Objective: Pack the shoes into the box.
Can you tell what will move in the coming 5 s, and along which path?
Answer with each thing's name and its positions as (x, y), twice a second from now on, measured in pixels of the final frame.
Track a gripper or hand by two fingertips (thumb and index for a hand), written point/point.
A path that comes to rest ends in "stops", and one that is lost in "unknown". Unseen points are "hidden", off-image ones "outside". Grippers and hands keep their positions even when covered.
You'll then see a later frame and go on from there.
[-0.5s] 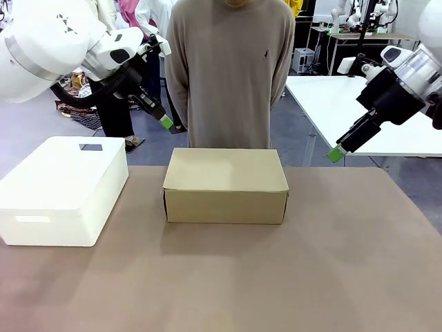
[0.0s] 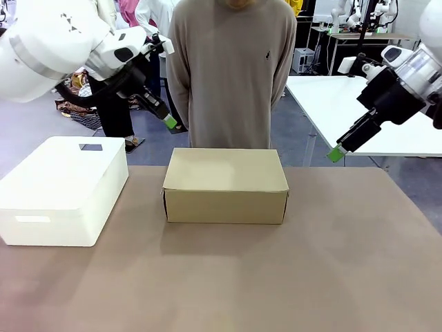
robot's left gripper: (174, 125)/(173, 125) (205, 113)/(205, 113) (220, 113)/(219, 113) (225, 128)/(224, 128) (224, 145)/(224, 145) (223, 154)/(223, 154) (218, 136)/(218, 136) (216, 132)/(215, 132) (217, 132)/(217, 132) (217, 132)/(217, 132) (213, 134)/(212, 134)

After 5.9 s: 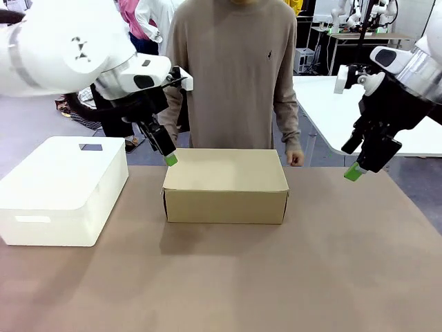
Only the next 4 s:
brown cardboard shoe box: (226, 185) (226, 185) (226, 185) (234, 178) (281, 151) (337, 120) (348, 117) stops
hand on the left: (173, 160)/(170, 165) (169, 159)/(163, 174) (170, 158)/(162, 187) (179, 149)/(172, 178) (248, 133)/(249, 159) (334, 115)/(344, 137) (359, 113)/(363, 135) (268, 146)/(265, 160) (208, 170)/(202, 179)
hand on the right: (289, 163)/(294, 165) (289, 155)/(296, 173) (281, 155)/(291, 188) (280, 148)/(290, 172) (300, 123)/(308, 142) (325, 93)/(329, 107) (329, 87)/(329, 101) outside outside
robot's left gripper: (176, 161)/(163, 149) (183, 164)/(162, 148) (189, 152)/(168, 138) (189, 156)/(168, 142) stops

